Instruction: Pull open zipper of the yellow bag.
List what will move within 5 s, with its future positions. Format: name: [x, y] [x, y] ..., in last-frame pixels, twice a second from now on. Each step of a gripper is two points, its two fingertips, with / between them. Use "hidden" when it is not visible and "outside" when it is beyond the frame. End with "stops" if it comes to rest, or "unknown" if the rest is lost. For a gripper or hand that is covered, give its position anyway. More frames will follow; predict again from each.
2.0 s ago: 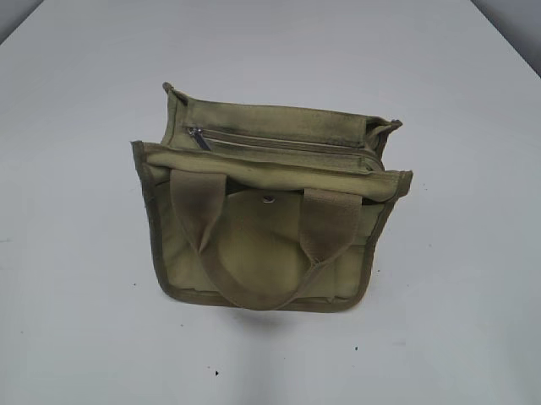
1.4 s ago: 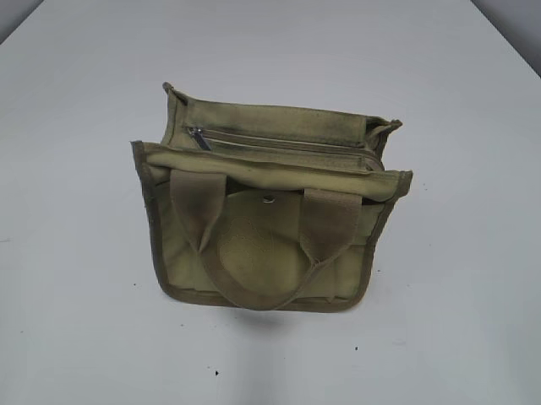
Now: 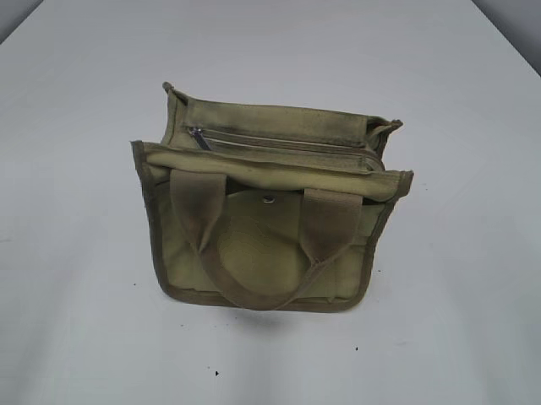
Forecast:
robot's left gripper: outside [56, 113]/[74, 83] [175, 111]/[196, 89] [181, 108]/[203, 89] [199, 119]/[218, 102] [211, 103]/[212, 102] [216, 100]/[216, 100] [215, 101]/[216, 100] [217, 97]/[218, 97] stops
robot's right gripper: outside [498, 232]/[539, 184] [329, 170]/[362, 127] [267, 150]/[297, 108] [243, 140]/[270, 101] [215, 132]/[239, 91] [204, 149]/[221, 114] [205, 156]/[214, 137] [217, 158]/[217, 158] [239, 129]/[241, 126] [196, 143]/[218, 119]

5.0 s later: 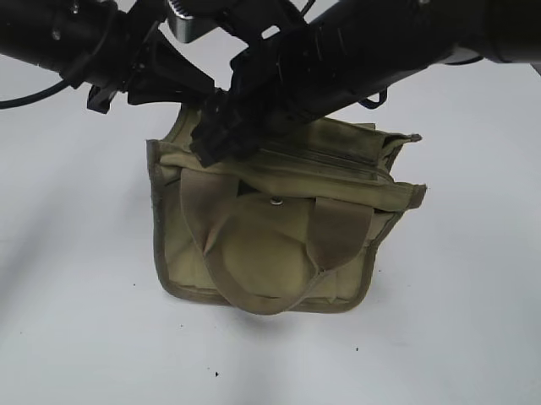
robot's left gripper: [219, 97]/[219, 96] [218, 99]/[218, 98] [220, 101]/[220, 100] [224, 101]/[225, 100] [225, 100]/[225, 99] [225, 100]/[225, 99] [225, 99]/[225, 99] [225, 99]/[225, 99] [225, 101]/[226, 101] [229, 97]/[229, 96] [230, 94]/[230, 94]
robot's right gripper: [195, 143]/[218, 119] [210, 147]/[223, 131] [224, 153]/[224, 152] [282, 167]/[283, 166] [444, 192]/[444, 192] [348, 168]/[351, 166] [281, 163]/[302, 140] [271, 185]/[288, 158] [293, 183]/[294, 181] [337, 182]/[337, 181] [472, 187]/[472, 187]

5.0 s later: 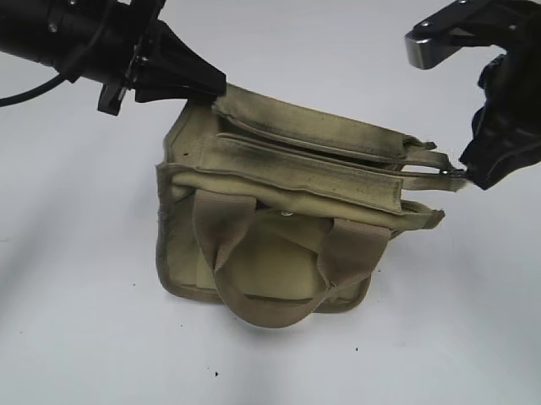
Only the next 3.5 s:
olive-yellow canvas bag: [283, 208] [271, 207] [270, 203] stops
robot's left gripper: [230, 94]/[230, 94] [207, 91]/[221, 76] outside outside outside outside outside outside
robot's right gripper: [477, 187]/[477, 187] [442, 192]/[471, 178] [534, 267]/outside outside outside outside outside outside

